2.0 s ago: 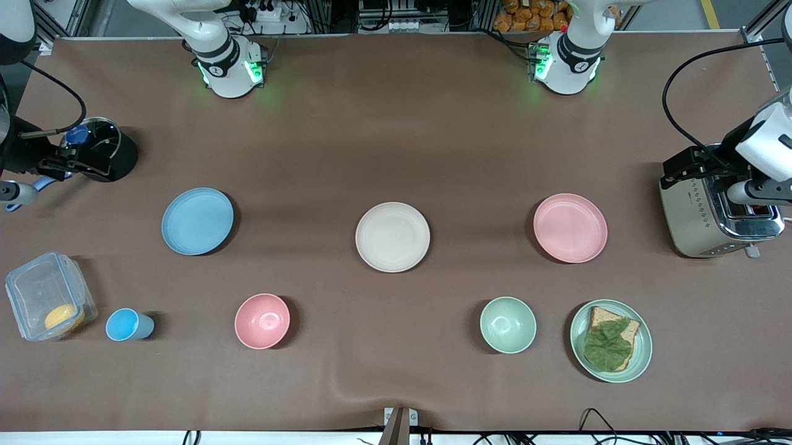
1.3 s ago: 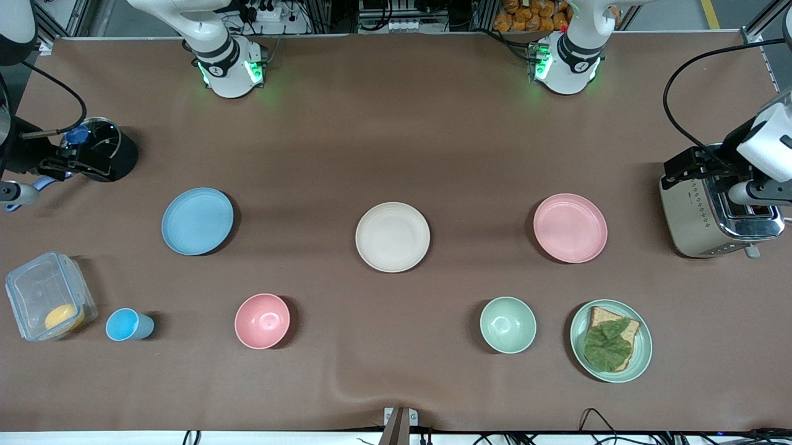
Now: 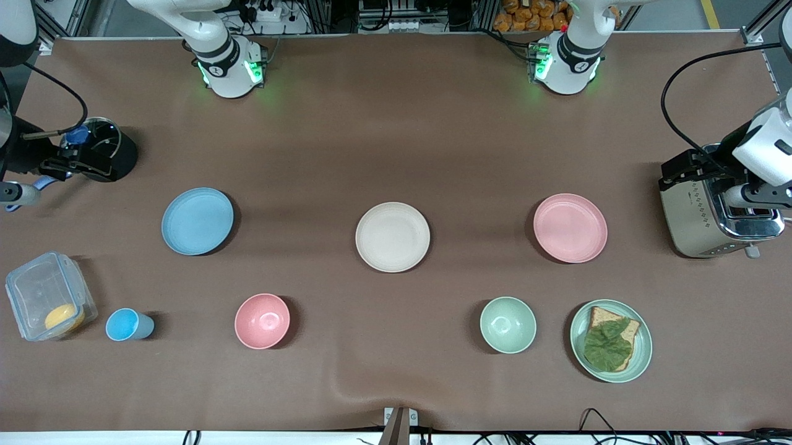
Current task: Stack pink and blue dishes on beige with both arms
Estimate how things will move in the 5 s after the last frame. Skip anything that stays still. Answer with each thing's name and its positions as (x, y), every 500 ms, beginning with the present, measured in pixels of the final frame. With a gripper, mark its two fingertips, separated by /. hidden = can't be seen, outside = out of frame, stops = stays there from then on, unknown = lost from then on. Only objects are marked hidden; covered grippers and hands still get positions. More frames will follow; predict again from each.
pink plate: (570, 227) (570, 227) (570, 227) (570, 227) (570, 227) (570, 227) (570, 227) (570, 227) (570, 228) (569, 229) (519, 227)
robot's left gripper: (662, 187)/(711, 190) (662, 187)/(711, 190) (662, 187)/(711, 189) (634, 202)/(677, 205) (603, 221)/(640, 222) (599, 220)/(631, 219) (601, 220)/(616, 219) (600, 221)/(606, 221) (600, 221)/(602, 221) (604, 223)/(605, 223) (566, 225)/(568, 225)
robot's right gripper: (68, 177)/(114, 177) (67, 177)/(114, 177) (67, 176)/(113, 177) (66, 176)/(113, 177) (63, 177)/(109, 178) (81, 196)/(122, 198) (100, 234)/(132, 230) (147, 240)/(172, 234) (161, 238)/(180, 232) (171, 234)/(174, 232) (164, 229)/(165, 228)

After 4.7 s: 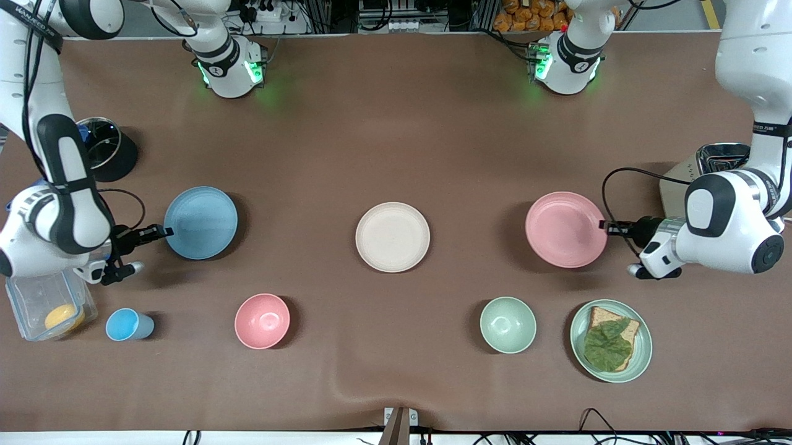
pink plate: (566, 230) (480, 224) (398, 231) (393, 236) (392, 237) (392, 237) hidden hidden hidden hidden hidden
blue plate: (200, 222) (200, 218) (209, 212) (219, 211) (264, 215) (341, 225) (377, 230) (383, 232) (390, 235) stops
robot's left gripper: (600, 224)/(601, 224) (517, 217)/(519, 217) (431, 223)/(432, 223) (421, 227)/(423, 227) (418, 232)/(434, 232) (470, 247)/(507, 249) (527, 248)/(569, 249) (610, 245)/(655, 247) (645, 220)/(695, 222) (660, 205)/(709, 207) (667, 193)/(717, 194)
robot's right gripper: (170, 231)/(170, 231) (166, 226)/(167, 226) (173, 220)/(174, 220) (176, 219)/(177, 219) (220, 218)/(221, 218) (303, 222)/(305, 222) (354, 226)/(355, 226) (353, 227)/(358, 227) (325, 238)/(353, 241) (231, 254)/(263, 256) (147, 246)/(184, 249)

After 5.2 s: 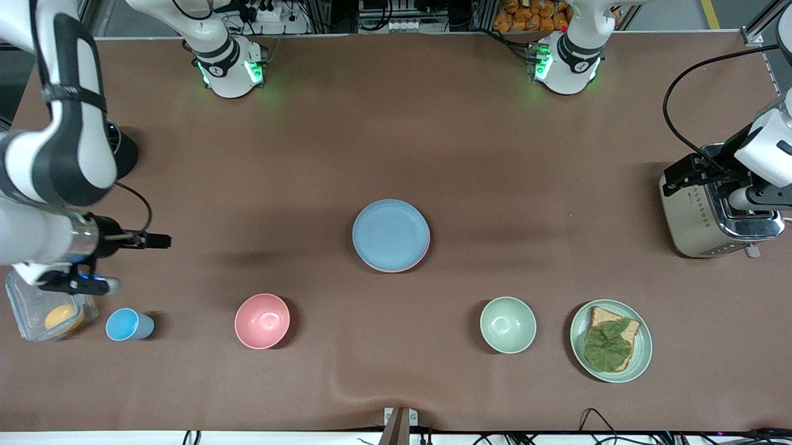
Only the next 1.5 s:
robot's right gripper: (127, 238)/(166, 241) (56, 185)/(103, 189) (73, 172)/(120, 175) (71, 175)/(119, 178)

